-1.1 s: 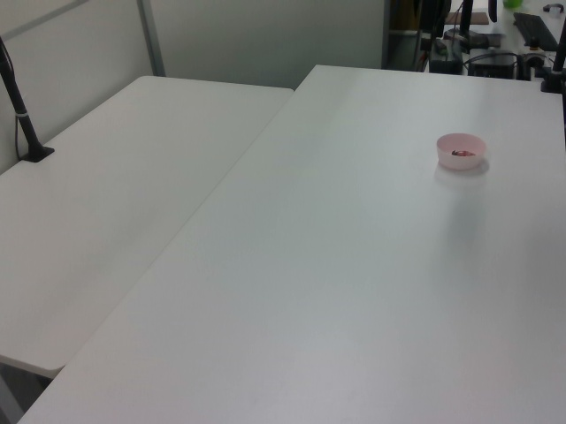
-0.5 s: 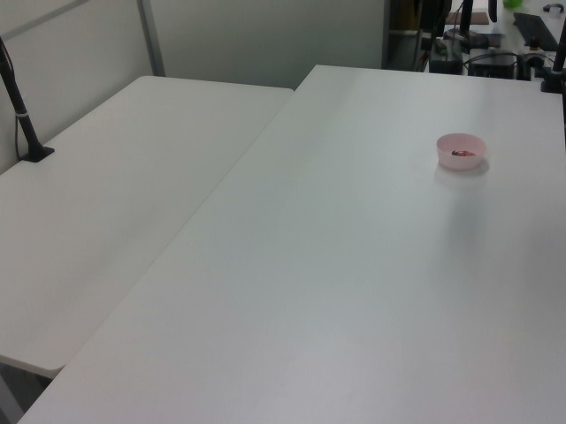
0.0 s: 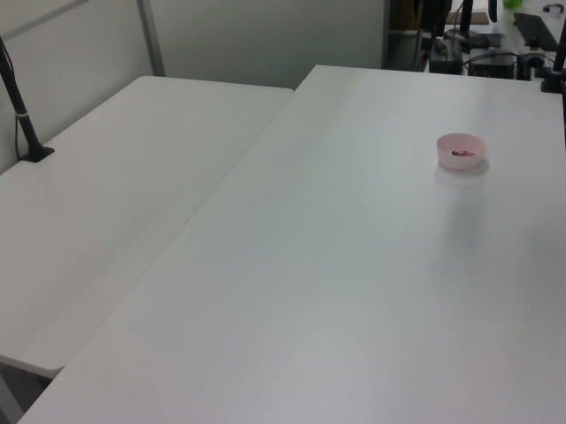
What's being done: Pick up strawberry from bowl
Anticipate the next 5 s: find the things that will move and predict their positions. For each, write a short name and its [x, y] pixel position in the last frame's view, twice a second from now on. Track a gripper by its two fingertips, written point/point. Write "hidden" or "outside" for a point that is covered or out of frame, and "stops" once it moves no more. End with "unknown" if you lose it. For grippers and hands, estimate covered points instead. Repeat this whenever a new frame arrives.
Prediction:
red strawberry: [463, 157] [463, 157] [463, 157] [463, 157] [463, 157] [463, 157] [463, 157] [463, 156] [463, 135] [486, 108] [495, 111]
gripper: [438, 37]/[427, 50] [455, 49]/[463, 63] [455, 96]/[460, 112] [464, 121]/[465, 132] [469, 137]/[469, 148] [467, 144]/[468, 155] [466, 148]/[467, 159] [462, 158]/[463, 165] [461, 142]/[461, 149] [483, 108]/[484, 114] [494, 116]/[496, 122]

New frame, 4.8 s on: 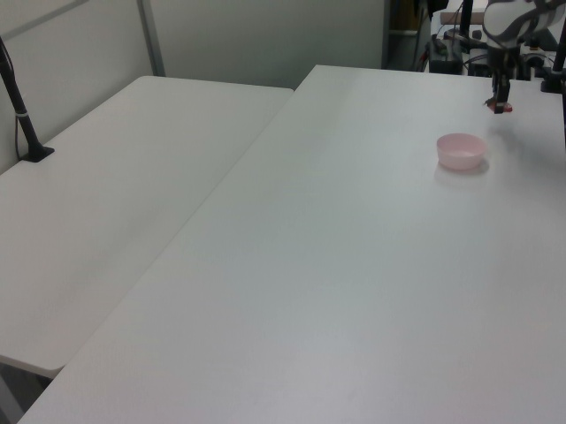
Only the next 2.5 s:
red strawberry: [499, 105] [489, 118] stops
gripper: [498, 106]/[499, 112] [489, 118]/[490, 125] [485, 88]/[482, 102] [472, 47]/[462, 58] [448, 52]/[435, 63] [422, 52]/[407, 63]

